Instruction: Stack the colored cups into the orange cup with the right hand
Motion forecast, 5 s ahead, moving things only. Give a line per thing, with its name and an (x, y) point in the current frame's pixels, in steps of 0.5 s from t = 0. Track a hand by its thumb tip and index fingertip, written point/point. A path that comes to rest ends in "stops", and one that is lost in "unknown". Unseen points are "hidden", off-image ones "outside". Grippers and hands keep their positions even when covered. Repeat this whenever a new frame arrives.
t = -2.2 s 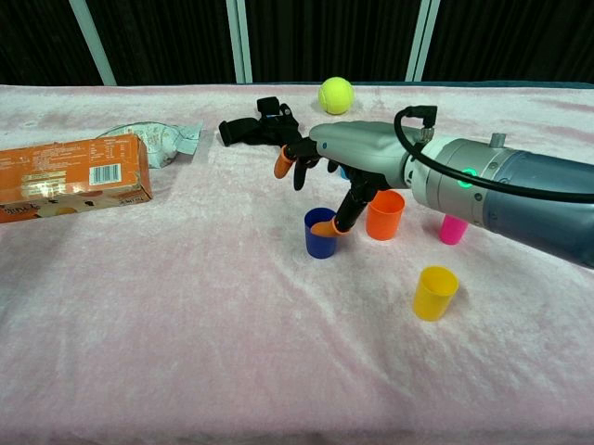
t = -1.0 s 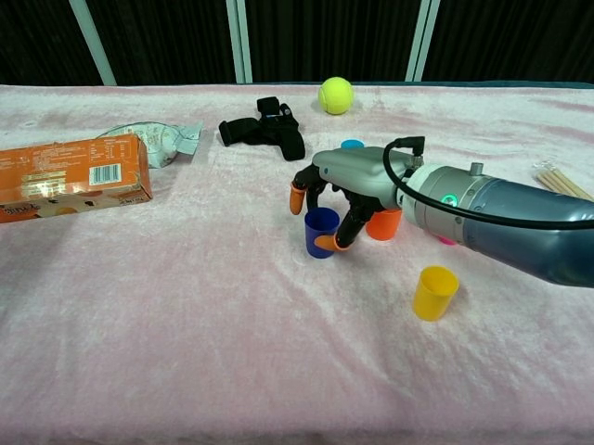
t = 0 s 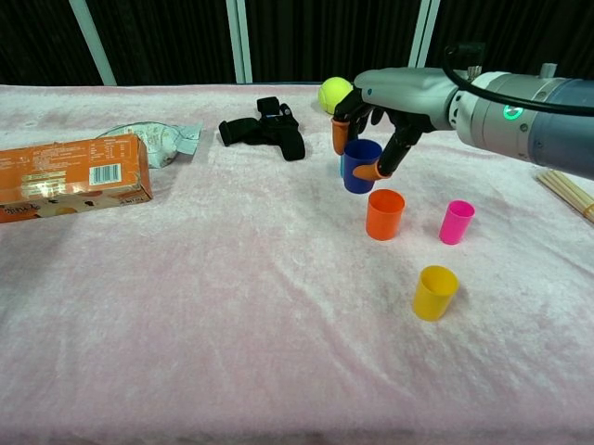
dark blue cup: (361, 166) (382, 174) (390, 186) (386, 199) (385, 212) stops
yellow cup: (434, 293) (434, 293) (434, 293) (434, 293) (434, 293) (434, 293) (434, 293) (435, 294) (435, 280) (418, 215) (405, 177)
five-fingered robot hand: (355, 172)/(340, 152) (376, 180)/(360, 161) (385, 192)/(366, 171) (382, 198)/(353, 161) (386, 201)/(346, 145) (410, 237)/(360, 176) (440, 299)/(383, 233) (440, 311)/(401, 265) (434, 291)/(412, 264) (416, 221)/(396, 199) (402, 181)/(384, 163)

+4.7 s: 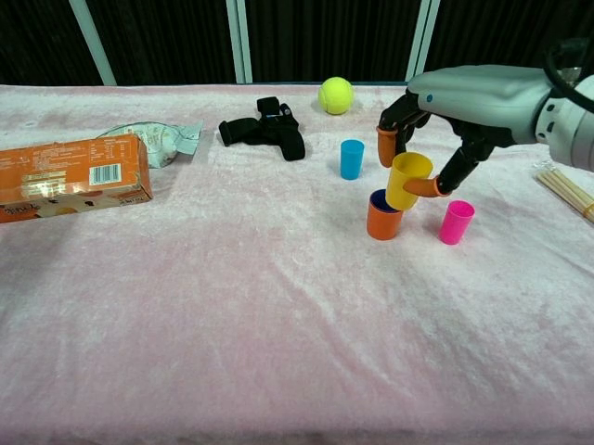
yellow cup: (407, 181) (404, 175) (398, 188) (390, 204) (387, 210) stops
light blue cup: (351, 159) (351, 159) (351, 159) (351, 159) (351, 159) (351, 159) (351, 159) (351, 159) (355, 155) (378, 145) (403, 156)
five-fingered robot hand: (406, 185)/(386, 165) (400, 178)/(383, 161) (394, 192)/(378, 175) (395, 198)/(364, 154) (383, 176)/(357, 130) (365, 161)/(347, 125) (354, 162)/(340, 134) (352, 160)/(341, 143) (354, 155)/(345, 140) (380, 145)/(365, 130) (407, 158)/(387, 143)

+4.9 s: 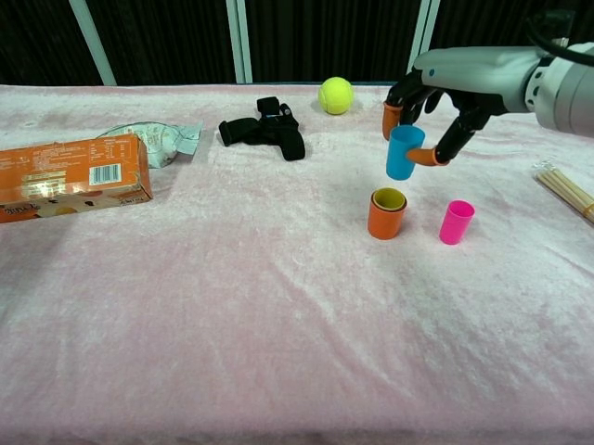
light blue cup: (404, 152) (400, 172) (399, 182) (390, 196) (388, 207) stops
pink cup: (457, 222) (457, 222) (457, 222) (457, 222) (457, 222) (457, 222) (457, 221) (446, 197) (419, 157) (395, 164) (396, 177)
five-fingered robot hand: (407, 154)/(388, 139) (405, 176)/(385, 159) (403, 185)/(385, 169) (409, 199)/(377, 158) (445, 209)/(408, 161) (456, 227)/(426, 187) (458, 229)/(438, 203) (447, 204)/(433, 186) (421, 164)/(406, 147) (397, 171)/(382, 155) (397, 184)/(383, 168)

